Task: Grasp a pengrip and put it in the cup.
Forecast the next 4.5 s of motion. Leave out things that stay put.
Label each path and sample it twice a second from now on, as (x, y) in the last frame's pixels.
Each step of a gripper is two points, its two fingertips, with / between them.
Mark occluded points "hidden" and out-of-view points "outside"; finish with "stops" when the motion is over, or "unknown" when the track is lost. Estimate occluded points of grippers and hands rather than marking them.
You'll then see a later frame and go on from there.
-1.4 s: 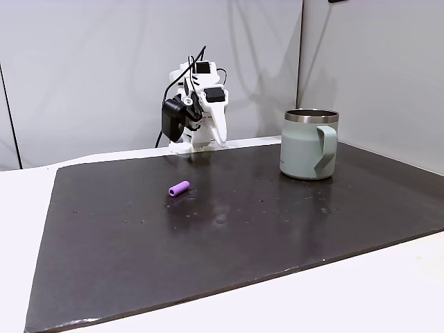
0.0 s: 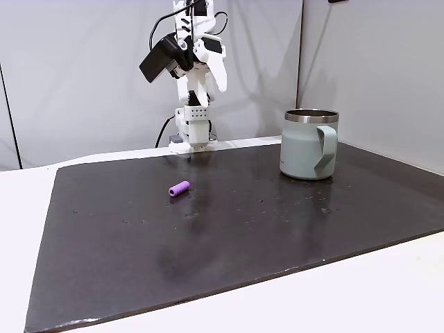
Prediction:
purple pen grip: (179, 189) (179, 189) (179, 189) (179, 189) (183, 191) (177, 181) (209, 128) (284, 73) (321, 80) hidden
white robot gripper: (205, 107)/(223, 91) (189, 134)/(212, 130) (177, 157)/(202, 161) (169, 182)/(193, 191) (176, 191)/(192, 199) (173, 181)/(182, 186) (203, 128)/(213, 132) (277, 71)/(290, 74) (315, 80)/(327, 81) (317, 91)/(345, 80)

